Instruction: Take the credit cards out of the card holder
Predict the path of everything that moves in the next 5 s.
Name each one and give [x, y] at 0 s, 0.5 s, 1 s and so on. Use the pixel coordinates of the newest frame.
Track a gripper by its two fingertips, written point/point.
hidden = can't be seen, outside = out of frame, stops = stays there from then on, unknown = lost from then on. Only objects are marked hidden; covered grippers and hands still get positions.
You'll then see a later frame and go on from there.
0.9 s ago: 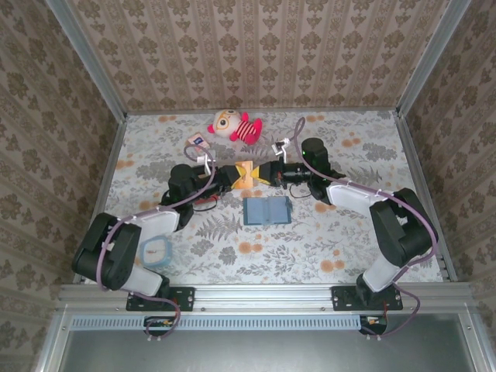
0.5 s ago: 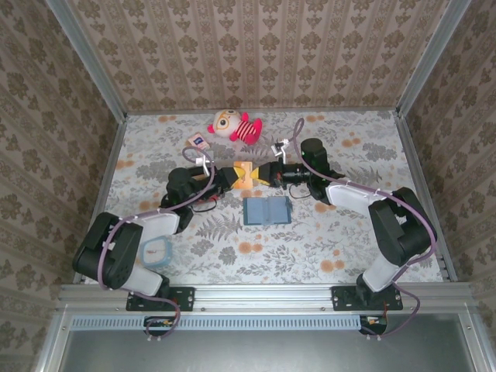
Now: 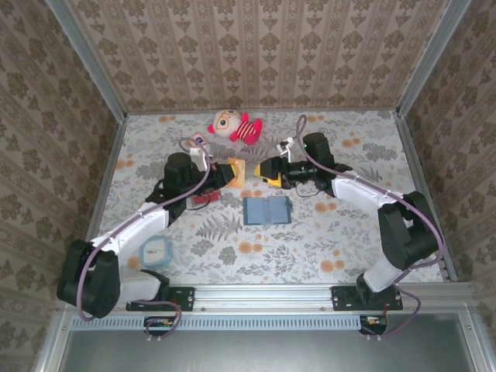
orange credit card: [236, 173] [215, 153] [208, 154] [201, 160] [201, 172] [201, 176] stops
robot's left gripper: [238, 169]/[238, 169] [217, 153]/[218, 153] [208, 153]/[209, 153] [203, 160]/[203, 160] [205, 172]/[205, 172] [205, 177]/[205, 177] [204, 176]/[206, 181] [202, 153]/[207, 160] [193, 161]/[204, 166] [182, 167]/[198, 172] [168, 169]/[195, 174]
robot's right gripper: [255, 173]/[264, 179] [268, 167]/[283, 174] [272, 172]/[288, 179] [272, 170]/[289, 178] [271, 170]/[288, 178] [272, 169]/[289, 177] [271, 169]/[289, 177] [267, 181]/[287, 186] [248, 208]/[271, 205] [247, 216]/[270, 209] [251, 216]/[269, 210]

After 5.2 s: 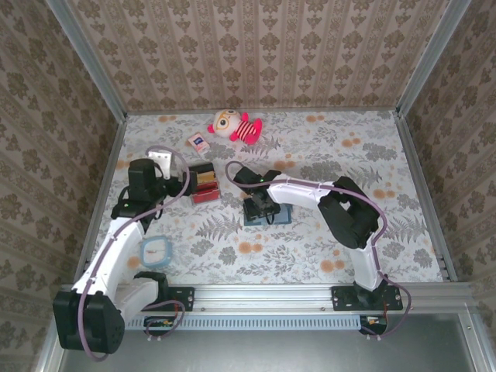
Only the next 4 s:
robot's left gripper: [165, 171]/[193, 172] [156, 183]/[182, 174] [152, 190]/[178, 179] [141, 184]/[168, 173] [117, 186]/[144, 171] [127, 201]/[155, 190] [144, 185]/[171, 182] [155, 180]/[181, 180] [150, 175]/[177, 174]
robot's right gripper: [253, 215]/[268, 211] [256, 214]/[263, 213] [261, 210]/[269, 209] [258, 173]/[282, 173] [322, 146]/[353, 151] [347, 171]/[376, 178] [341, 169]/[369, 173] [336, 173]/[363, 174] [336, 171]/[364, 173]

